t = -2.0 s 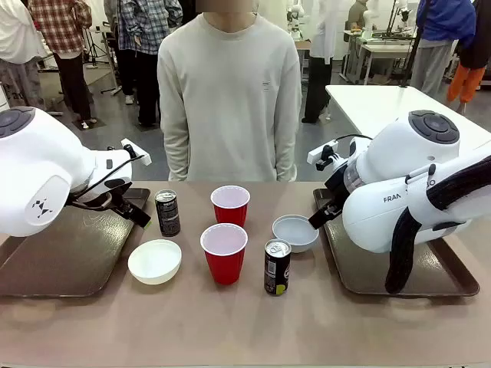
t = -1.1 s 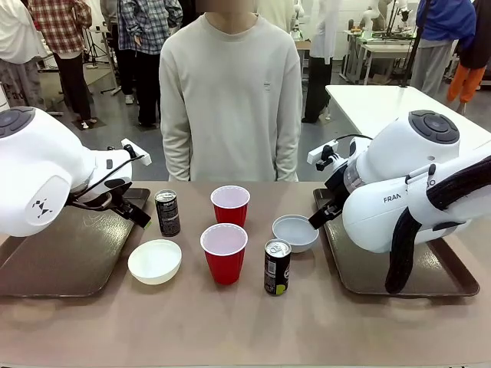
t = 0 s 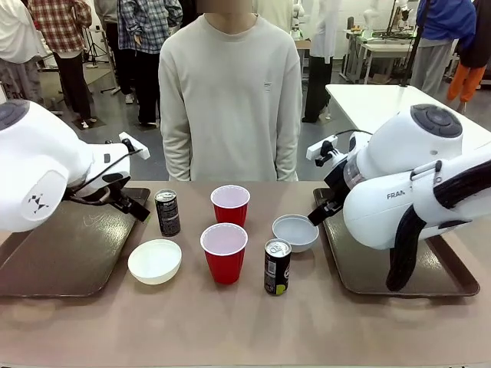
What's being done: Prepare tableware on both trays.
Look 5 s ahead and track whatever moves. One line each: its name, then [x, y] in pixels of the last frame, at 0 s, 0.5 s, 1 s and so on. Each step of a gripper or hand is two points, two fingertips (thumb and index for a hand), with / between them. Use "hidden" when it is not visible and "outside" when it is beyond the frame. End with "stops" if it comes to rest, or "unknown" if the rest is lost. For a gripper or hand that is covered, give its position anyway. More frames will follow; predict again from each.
red plastic cup: [230, 207] [230, 207] [230, 207] [230, 207] [230, 207] [230, 207] [230, 207] [230, 207] [230, 189] [229, 144] [228, 99]
hand on the right: outside outside outside outside outside outside outside [263, 178]/[274, 187] [248, 167]/[251, 182] [249, 135]/[232, 150] [250, 103]/[213, 119]
robot's left gripper: [144, 216]/[119, 200] [109, 224]/[86, 202] [100, 229]/[76, 207] [77, 217]/[71, 210] [33, 214]/[39, 230] [16, 188]/[18, 212] [18, 182]/[15, 203] [18, 185]/[16, 208] [18, 185]/[16, 208] [34, 186]/[21, 204] [117, 187]/[80, 191]
robot's right gripper: [338, 200]/[313, 218] [375, 205]/[347, 227] [395, 215]/[366, 240] [418, 222]/[406, 216] [470, 207]/[466, 178] [456, 216]/[443, 191] [449, 215]/[433, 193] stops

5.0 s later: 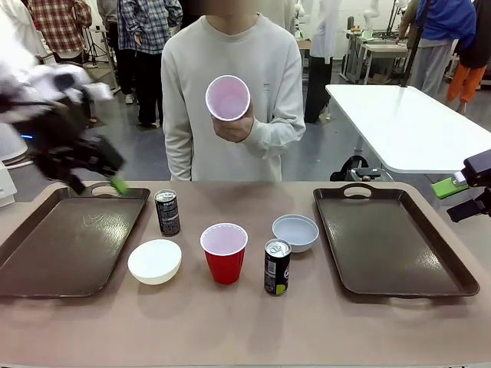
red plastic cup: [228, 99] [269, 137] [376, 185] [386, 196] stops
white bowl: [155, 261] [155, 261] [155, 261] [155, 261] [155, 261] [155, 261] [160, 262] [164, 262] [146, 246] [113, 220] [104, 214]
hand on the left: outside outside outside outside outside outside outside outside outside [215, 186]/[198, 201] [245, 229]/[198, 256]
hand on the right: [250, 103]/[213, 119] [279, 135]/[261, 155] [358, 171]/[385, 176] [367, 176]/[387, 169] outside outside outside outside outside outside outside
robot's left gripper: [117, 187]/[80, 191] [172, 224]/[135, 220] [169, 238]/[134, 235] [166, 240]/[131, 237] [158, 253]/[126, 252] [155, 256]/[136, 255] [147, 255]/[142, 255] [143, 259]/[142, 259] [125, 247]/[124, 247] [85, 215]/[84, 215] [77, 214]/[76, 214]

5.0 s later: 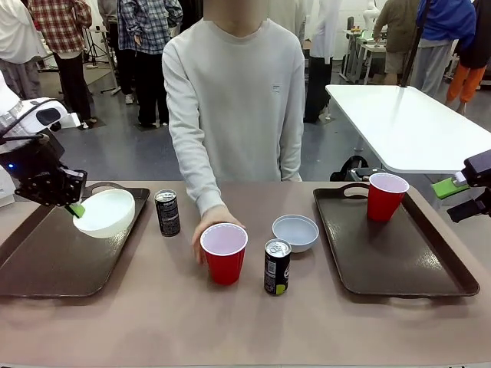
red plastic cup: [224, 252] [225, 214] [112, 160] [97, 182] [81, 205] stops
white bowl: [104, 214] [73, 206] [79, 201] [63, 215] [46, 230] [68, 233] [89, 236] [91, 239] stops
hand on the left: [245, 229]/[198, 256] [242, 199]/[202, 218] [133, 149]/[97, 155] [113, 156]/[92, 159] [93, 163]/[87, 164] outside outside outside outside outside outside
robot's left gripper: [77, 214]/[76, 214] [46, 206]/[45, 206] [53, 200]/[52, 200] [19, 223]/[17, 223] [18, 225]/[16, 224] [60, 225]/[59, 225] [68, 233]/[67, 233] [77, 233]/[57, 232] [86, 214]/[48, 215] [75, 204]/[34, 206] [75, 207]/[34, 209]

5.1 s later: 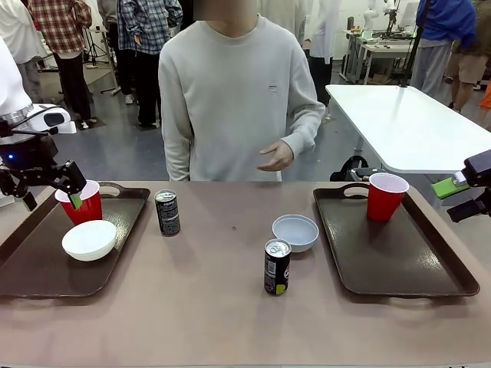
black soda can: [277, 267] [277, 267] [274, 262] [253, 215] [224, 92] [234, 98] [291, 168] [356, 211] stops
hand on the right: [261, 152]/[258, 168] [262, 232]/[302, 251] [267, 243]/[289, 264] [253, 200]/[263, 218] [236, 91]/[210, 102] [247, 92]/[224, 104] [293, 160]/[294, 168] [339, 206]/[365, 203] [321, 197]/[340, 191] [302, 186]/[315, 189] outside
robot's left gripper: [75, 207]/[34, 209] [79, 197]/[53, 208] [82, 192]/[83, 214] [54, 179]/[62, 210] [48, 168]/[54, 200] stops
robot's right gripper: [450, 215]/[436, 193] [453, 215]/[437, 193] [480, 163]/[430, 164] [419, 163]/[368, 169] [396, 166]/[346, 168] [360, 181]/[316, 182] [359, 189]/[316, 192] [448, 221]/[391, 230] [399, 207]/[351, 210] [342, 206]/[303, 205] [334, 207]/[297, 207]

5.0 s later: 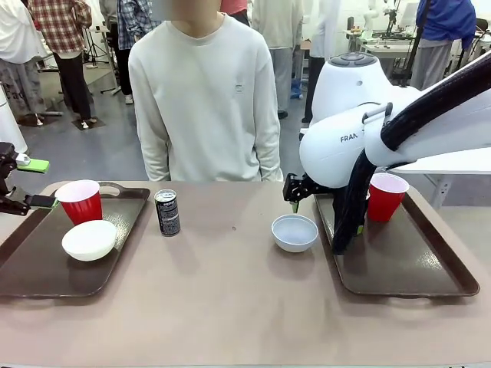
light blue bowl: [295, 233] [295, 233] [295, 233] [293, 231] [291, 228] [300, 228] [326, 232] [371, 234] [366, 242] [361, 248] [361, 248]
black soda can: [168, 213] [168, 213] [168, 213] [168, 213] [167, 213] [152, 209] [115, 197] stops
hand on the left: outside outside outside outside outside [164, 204]/[143, 210] [124, 192]/[103, 195] [123, 180]/[101, 179] outside outside outside
robot's right gripper: [334, 207]/[297, 207] [333, 207]/[297, 206] [325, 217]/[296, 216] [321, 222]/[308, 222] [316, 226]/[314, 226] [311, 215]/[310, 215] [351, 221]/[350, 222] [393, 224]/[392, 224] [384, 233]/[382, 234] [388, 232]/[373, 236] [408, 222]/[373, 230]

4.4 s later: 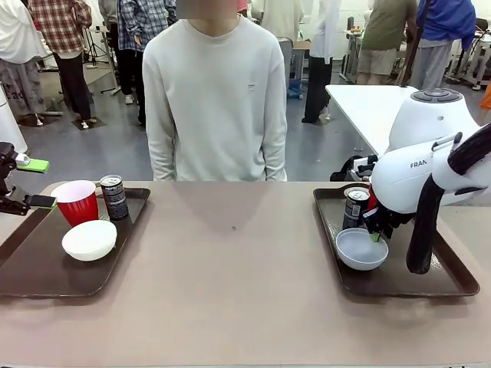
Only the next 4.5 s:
robot's right gripper: [394, 230]/[369, 237] [401, 224]/[371, 231] [421, 218]/[378, 223] [420, 222]/[377, 226] [420, 222]/[377, 227] [406, 221]/[366, 199] [424, 191]/[402, 155] [386, 214]/[373, 188] [366, 210]/[362, 179] [365, 216]/[368, 187]

